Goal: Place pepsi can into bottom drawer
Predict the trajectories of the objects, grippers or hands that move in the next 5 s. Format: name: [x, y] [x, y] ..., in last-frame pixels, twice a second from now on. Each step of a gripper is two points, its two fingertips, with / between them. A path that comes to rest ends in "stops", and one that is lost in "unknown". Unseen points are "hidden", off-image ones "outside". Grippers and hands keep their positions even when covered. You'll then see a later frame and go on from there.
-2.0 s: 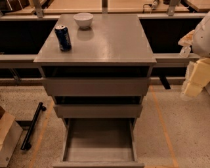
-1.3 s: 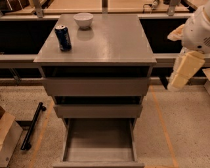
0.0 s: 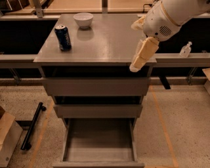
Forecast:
robot gripper with yellow fingers: [133, 69]/[132, 27] [116, 64]/[118, 25] [99, 54]/[102, 20] [97, 50]/[103, 17] [92, 51]/[99, 20] [82, 48]/[92, 22] [77, 46]/[89, 21] [69, 47]/[81, 24] [60, 48]/[73, 25] [52, 45]/[65, 25] [51, 42]/[61, 25]

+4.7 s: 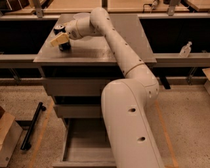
blue pepsi can: [62, 38] [63, 37] [65, 36] [76, 33] [85, 33] [91, 38] [92, 47] [89, 53] [83, 68] [82, 83] [82, 84]
robot gripper with yellow fingers: [50, 45]/[62, 25] [52, 41]/[61, 26] [55, 38]/[61, 27] [65, 34]/[72, 23] [74, 33]/[81, 22] [79, 37]/[86, 26] [81, 47]/[87, 35] [77, 54]/[84, 41] [73, 70]/[80, 56] [72, 85]/[79, 71] [72, 86]/[78, 71]

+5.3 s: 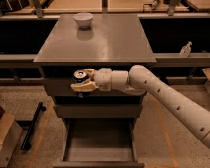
blue pepsi can: [82, 84] [81, 98] [80, 116] [80, 117] [79, 118] [80, 120] [82, 122] [81, 123] [80, 125] [79, 127] [78, 129]
robot gripper with yellow fingers: [72, 87]/[78, 71] [72, 102]/[78, 87] [71, 119]/[77, 106] [70, 120]/[77, 106] [70, 121]/[76, 107] [72, 123]/[78, 110] [73, 125]/[79, 112] [73, 126]/[78, 113] [72, 128]/[77, 115] [71, 130]/[76, 118] [71, 132]/[76, 120]

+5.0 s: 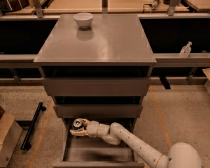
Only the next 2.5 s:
blue pepsi can: [78, 129] [78, 133] [79, 138] [79, 142] [80, 146] [82, 149]
robot gripper with yellow fingers: [71, 132]/[76, 120] [71, 136]/[76, 125] [72, 141]/[77, 129] [73, 145]/[79, 132] [74, 149]/[84, 130] [76, 152]/[89, 128]

